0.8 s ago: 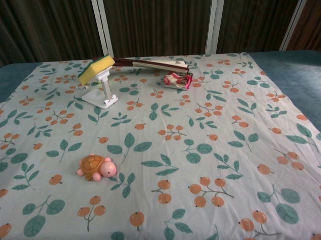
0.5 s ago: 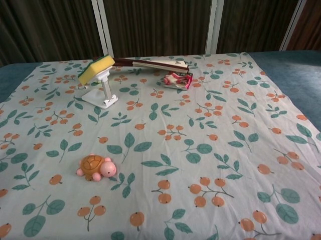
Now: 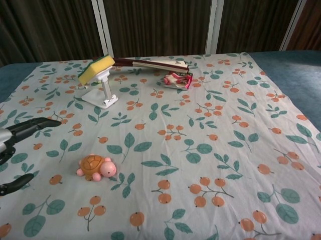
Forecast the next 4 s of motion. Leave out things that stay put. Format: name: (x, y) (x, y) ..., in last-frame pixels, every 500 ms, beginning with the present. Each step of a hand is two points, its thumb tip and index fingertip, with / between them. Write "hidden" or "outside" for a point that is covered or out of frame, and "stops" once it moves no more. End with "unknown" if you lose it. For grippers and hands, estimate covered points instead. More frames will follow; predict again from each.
pink and orange toy turtle: (96, 167) (96, 167) (93, 170) (90, 153) (92, 165) (92, 166) (86, 154) (88, 160) (90, 166)
left robot hand: (33, 176)/(60, 123) (84, 179)/(108, 143) (87, 173)/(87, 159) (87, 157)/(82, 146) (85, 164)/(93, 145) (84, 168)/(86, 154) (84, 155)/(76, 148) (55, 155)/(39, 146) (31, 155)/(10, 145)

